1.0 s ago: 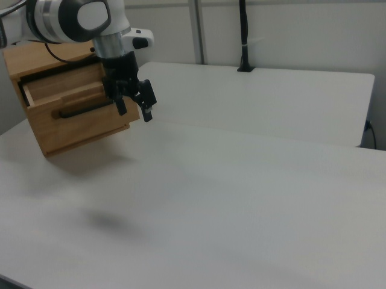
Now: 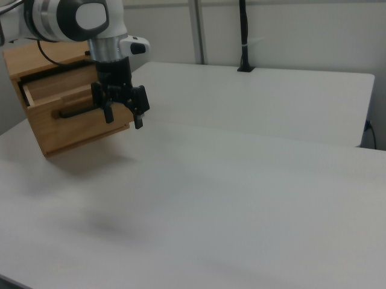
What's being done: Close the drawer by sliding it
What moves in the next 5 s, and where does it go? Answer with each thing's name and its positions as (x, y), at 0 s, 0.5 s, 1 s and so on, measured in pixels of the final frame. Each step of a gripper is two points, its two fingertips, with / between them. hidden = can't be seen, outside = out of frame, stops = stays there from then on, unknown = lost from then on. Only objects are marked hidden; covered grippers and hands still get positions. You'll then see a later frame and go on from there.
wooden drawer with black handle: (81, 107) (81, 107) (81, 107) (81, 107) (80, 106) (76, 100) (71, 92) (69, 89) (68, 86) stops
gripper: (139, 128)/(113, 123) (131, 124)/(99, 125) (114, 127)/(104, 128) (102, 122)/(101, 122) (100, 120)/(99, 120) (89, 109)/(89, 109) (82, 102)/(82, 102) (74, 106)/(74, 106) (74, 100)/(74, 101) (76, 90)/(75, 90) (92, 97)/(85, 98)

